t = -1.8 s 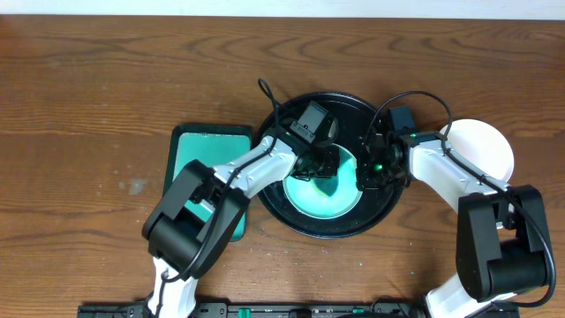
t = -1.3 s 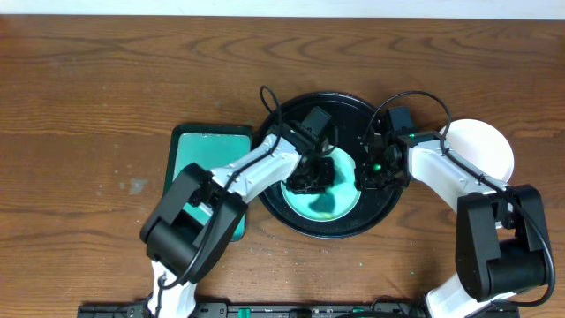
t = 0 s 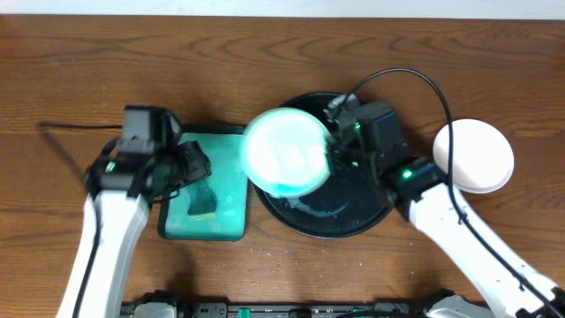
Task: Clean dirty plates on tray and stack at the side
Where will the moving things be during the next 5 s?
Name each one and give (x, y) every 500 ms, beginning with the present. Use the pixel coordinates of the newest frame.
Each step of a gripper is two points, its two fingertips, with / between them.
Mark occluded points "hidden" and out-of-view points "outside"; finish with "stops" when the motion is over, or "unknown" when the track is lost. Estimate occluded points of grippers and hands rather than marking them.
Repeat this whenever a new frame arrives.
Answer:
mint green plate: (286, 152) (211, 143) (200, 145) (200, 138) (222, 141) (408, 115) (470, 148) (473, 155) stops
robot's left gripper: (184, 170)/(207, 160) (157, 176)/(192, 168) stops
robot's right gripper: (322, 135)/(322, 135) (246, 121)/(246, 121) (235, 126)/(235, 126) (236, 123)/(236, 123) (266, 121)/(266, 121) (459, 121)/(459, 121) (503, 168)/(515, 190) (395, 138)/(429, 145) (394, 158)/(441, 151) (399, 190)/(447, 185) (398, 183)/(444, 178)

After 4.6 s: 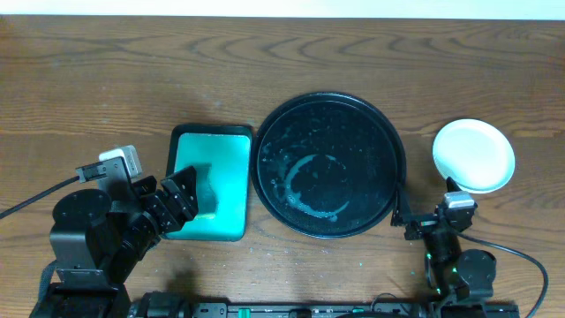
robot's left gripper: (157, 178)/(192, 169) (157, 178)/(192, 169) (149, 157)/(186, 150) (156, 176)/(192, 177) (162, 181)/(195, 179) stops

